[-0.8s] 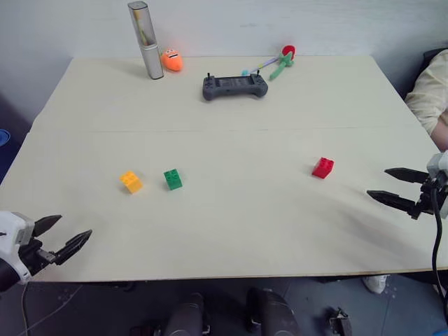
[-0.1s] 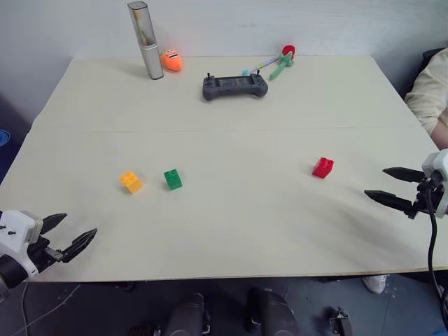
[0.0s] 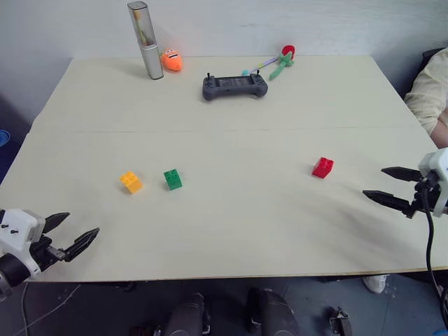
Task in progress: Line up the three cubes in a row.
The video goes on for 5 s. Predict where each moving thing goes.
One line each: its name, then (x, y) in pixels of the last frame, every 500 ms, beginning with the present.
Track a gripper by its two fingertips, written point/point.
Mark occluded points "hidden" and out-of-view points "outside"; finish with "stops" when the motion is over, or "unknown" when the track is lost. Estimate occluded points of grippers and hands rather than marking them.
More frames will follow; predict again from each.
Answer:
red cube brick: (323, 168) (319, 166) (317, 165) (292, 195) (283, 206) (274, 217) (272, 222) (275, 223) stops
green cube brick: (173, 179) (170, 180) (167, 181) (169, 179) (171, 179) (172, 179) (174, 178) (177, 177) (178, 177) (197, 199) (220, 214)
yellow cube brick: (131, 182) hidden hidden hidden hidden (131, 181) (133, 181) (137, 180) (138, 179) hidden (140, 177)
left gripper: (70, 213)/(99, 228) (138, 195)/(152, 225) (188, 182)/(190, 224) (197, 189)/(194, 233) (176, 191)/(179, 230) (156, 193)/(164, 227) (146, 176)/(159, 207) (157, 159)/(168, 187) (177, 165)/(184, 186) (201, 191)/(203, 208) (224, 206)/(225, 224)
right gripper: (381, 170)/(362, 192) (346, 162)/(333, 183) (320, 160)/(311, 176) (292, 185)/(290, 204) (286, 189)/(287, 215) (281, 193)/(283, 226) (284, 181)/(283, 218) (284, 169)/(280, 207) (275, 171)/(270, 210) (281, 186)/(279, 225) (289, 198)/(287, 236)

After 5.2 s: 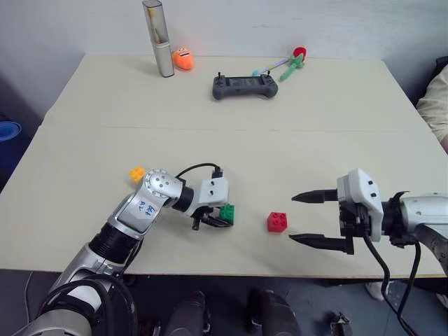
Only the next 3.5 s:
yellow cube brick: (140, 177) (140, 177) (140, 177) (137, 178) (136, 178) (161, 194) (179, 208) (181, 209)
left gripper: (230, 207)/(232, 225) (173, 200)/(184, 219) (103, 193)/(123, 211) (118, 170)/(136, 189) (135, 171)/(146, 184) (164, 186)/(169, 203) (184, 199)/(184, 221) (186, 200)/(185, 226)
right gripper: (291, 199)/(288, 236) (290, 192)/(288, 230) (289, 184)/(287, 221) (289, 183)/(286, 220) (289, 186)/(285, 222) (289, 194)/(286, 231) (290, 200)/(286, 237) (290, 200)/(286, 238)

